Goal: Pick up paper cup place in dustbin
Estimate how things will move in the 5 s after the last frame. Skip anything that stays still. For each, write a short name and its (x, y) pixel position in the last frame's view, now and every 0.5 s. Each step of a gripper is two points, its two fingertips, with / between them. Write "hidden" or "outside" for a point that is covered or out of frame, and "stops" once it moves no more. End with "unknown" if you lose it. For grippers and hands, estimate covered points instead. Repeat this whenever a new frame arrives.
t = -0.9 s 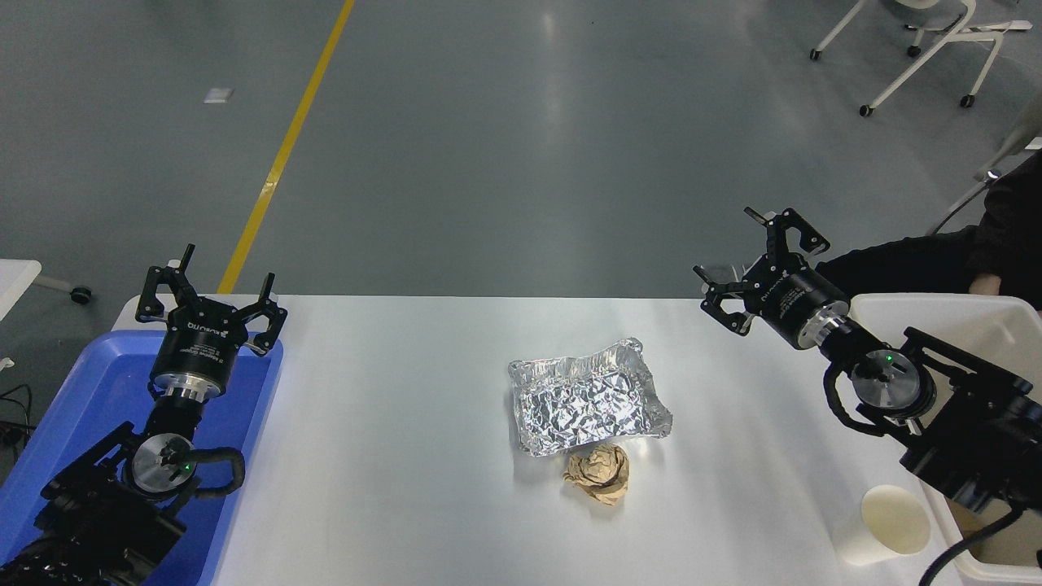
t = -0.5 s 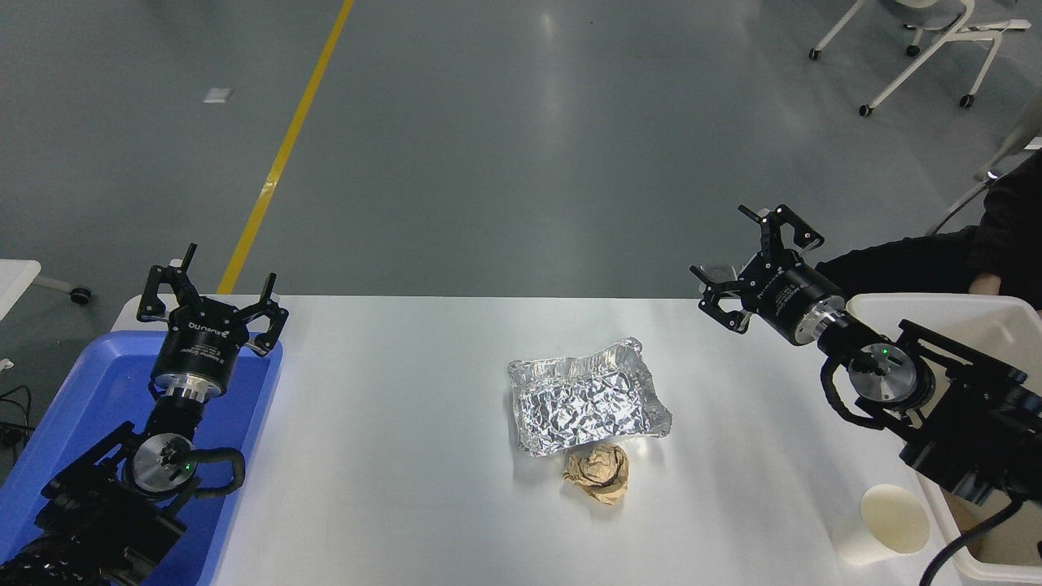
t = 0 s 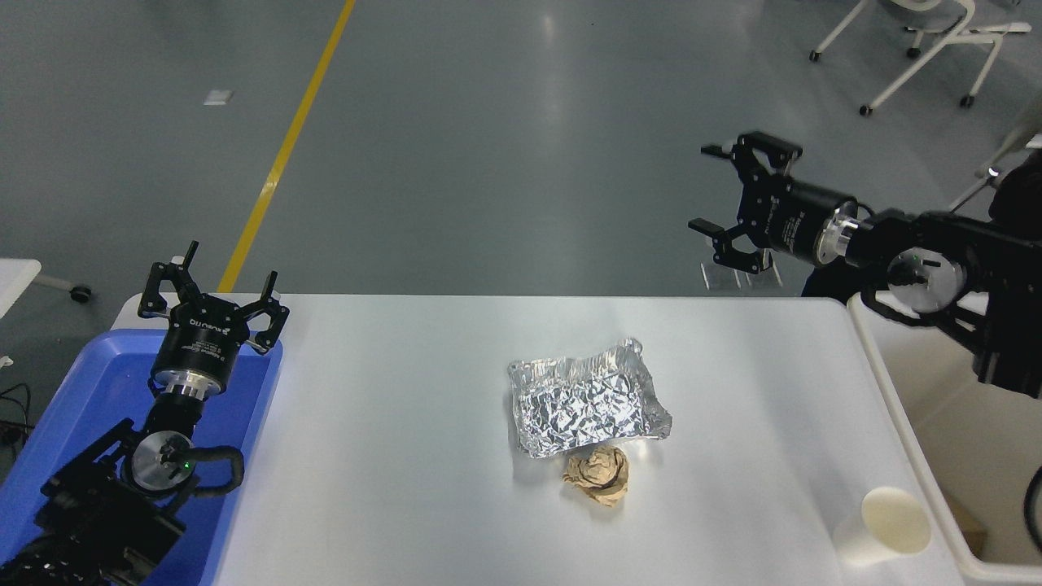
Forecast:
white paper cup: (881, 526) (881, 526) (881, 526) (881, 526) (881, 526) (881, 526) (881, 526) (881, 526) (881, 526) (886, 518) (912, 476)
robot's right gripper: (696, 151)/(685, 223) (605, 164)/(662, 217) (640, 282)/(727, 293) (707, 346)/(802, 353) (719, 367)/(814, 370) (864, 403)/(957, 407) (936, 479)/(1024, 491) (914, 514)/(994, 531) (914, 536)/(950, 545) (921, 541)/(921, 541) (945, 493)/(945, 493)

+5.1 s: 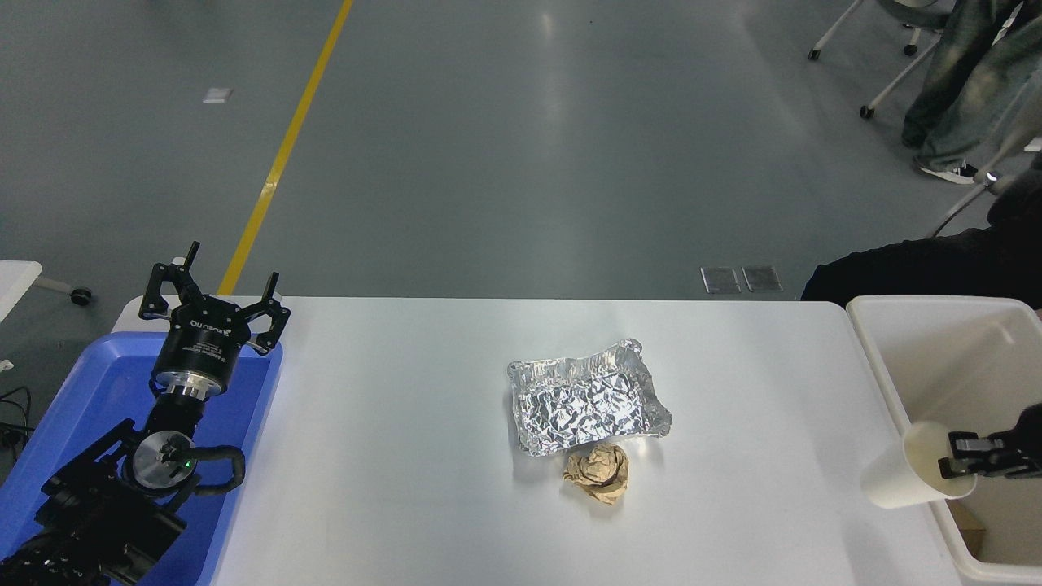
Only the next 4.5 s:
white paper cup: (917, 467) (954, 474) (953, 307) (950, 301) (1009, 291) (1028, 320) (1003, 383) hidden hidden hidden
robot's right gripper: (961, 502)/(961, 502) (993, 425)/(993, 425) (998, 307)/(998, 307) (993, 304)/(993, 304) outside outside (1030, 408)/(1030, 408) (987, 409)/outside (939, 339)/(1011, 365) (740, 310)/(814, 320)

